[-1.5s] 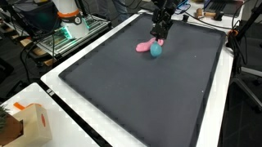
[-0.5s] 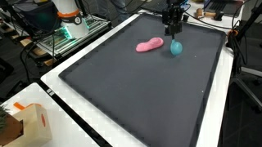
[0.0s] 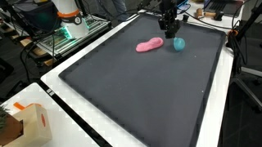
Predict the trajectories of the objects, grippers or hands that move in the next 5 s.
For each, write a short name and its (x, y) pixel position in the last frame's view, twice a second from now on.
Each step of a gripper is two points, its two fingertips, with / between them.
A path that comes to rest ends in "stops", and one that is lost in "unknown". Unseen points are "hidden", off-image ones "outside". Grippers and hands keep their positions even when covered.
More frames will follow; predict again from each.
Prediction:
teal spoon with black handle: (178, 43) (175, 39) (172, 35) (170, 32) (166, 32) (167, 31) (168, 30) (168, 28) (167, 25) (165, 21) (159, 16)
gripper: (168, 35)/(172, 29) (171, 28)/(173, 20) (165, 32)/(166, 23) (159, 32)/(160, 23) (156, 31)/(157, 22) (157, 31)/(157, 22) (158, 31)/(158, 23) (160, 28)/(160, 19) (162, 21)/(163, 13) (157, 13)/(162, 6) (148, 4)/(155, 0)

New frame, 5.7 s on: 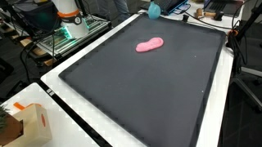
teal spoon with black handle: (154, 9) (154, 10) (153, 14) (151, 21) (151, 25) (151, 30) (152, 32) (152, 33) (152, 35) (152, 38) (152, 39)
gripper: outside outside (146, 2)/outside (140, 13)/(144, 6) (138, 20)/(139, 13) (142, 26)/(142, 19) (144, 30)/(142, 22) (143, 32)/(140, 25) (143, 36)/(140, 28) (143, 39)/(140, 31) (142, 40)/(140, 33)

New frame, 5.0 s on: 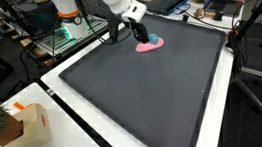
teal spoon with black handle: (152, 39) (152, 39) (151, 40) (151, 40) (151, 40) (151, 39) (151, 37) (149, 33) (149, 27) (152, 19) (153, 11)
gripper: (142, 40)/(140, 33) (142, 41)/(140, 34) (141, 43)/(139, 35) (142, 43)/(139, 35) (141, 43)/(139, 35) (142, 41)/(139, 33) (141, 38)/(139, 30) (140, 31)/(138, 24) (140, 24)/(139, 16) (143, 13)/(142, 6) (144, 3)/outside

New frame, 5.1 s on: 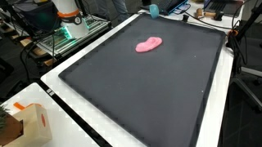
teal spoon with black handle: (153, 10) (154, 6) (155, 3) (155, 3) (155, 3) (153, 4) (153, 8) (152, 13) (152, 17) (153, 22) (152, 25)
gripper: (144, 2)/outside outside outside outside outside outside outside outside (152, 0)/(158, 4) (153, 5)/(160, 10) (153, 9)/(160, 15)

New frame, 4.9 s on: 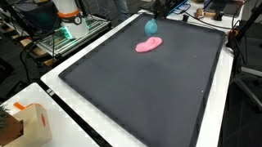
teal spoon with black handle: (152, 25) (149, 29) (146, 32) (145, 34) (145, 34) (147, 30) (149, 23) (153, 15) (159, 10) (163, 9) (162, 12)
gripper: (153, 9)/(160, 14) (151, 14)/(158, 20) (148, 18)/(155, 24) (147, 19)/(154, 25) (148, 18)/(154, 24) (149, 14)/(155, 19) (150, 6)/(156, 10) outside outside outside (153, 1)/outside

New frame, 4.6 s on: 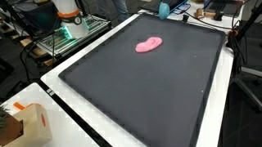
teal spoon with black handle: (163, 9) (161, 12) (164, 10) (169, 8) (167, 12) (164, 19) (163, 26) (164, 29) (164, 31) stops
gripper: outside (153, 1)/outside (155, 1)/outside (159, 4)/outside (157, 14)/(157, 3) (154, 20)/(154, 9) (154, 27)/(155, 17) (154, 31)/(155, 21) stops

